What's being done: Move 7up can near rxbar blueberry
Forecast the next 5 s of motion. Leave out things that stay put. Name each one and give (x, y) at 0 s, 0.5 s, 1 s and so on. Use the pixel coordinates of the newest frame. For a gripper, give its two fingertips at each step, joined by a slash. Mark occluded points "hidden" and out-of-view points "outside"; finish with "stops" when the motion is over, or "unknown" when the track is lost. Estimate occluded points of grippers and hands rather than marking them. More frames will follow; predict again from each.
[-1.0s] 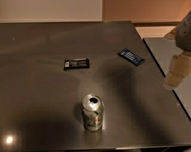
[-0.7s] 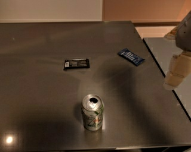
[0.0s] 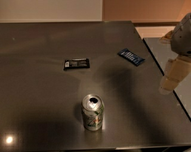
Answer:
7up can: (93, 112) (93, 112) (93, 112) (93, 112) (93, 112) (93, 112) (92, 112) (96, 104) (106, 85) (118, 62) (131, 47)
robot gripper: (160, 41)/(164, 92) (136, 55)/(147, 108) (119, 65)/(134, 120) (106, 72)/(123, 129) (93, 76)/(111, 132) (89, 81)/(104, 130) (87, 94)/(95, 122) (92, 87)/(98, 114) (104, 68)/(107, 94) (119, 46)/(117, 68) (135, 33)/(130, 52)

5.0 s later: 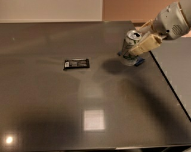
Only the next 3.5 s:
7up can: (131, 47) (141, 50) (148, 54) (150, 57) stops
robot gripper: (135, 33)/(130, 52) (145, 37)/(139, 53) (152, 42)/(146, 57) (154, 45)/(147, 59) (154, 47)/(147, 60) (154, 47)/(147, 60) (154, 45)/(149, 63) (155, 44)/(151, 67)

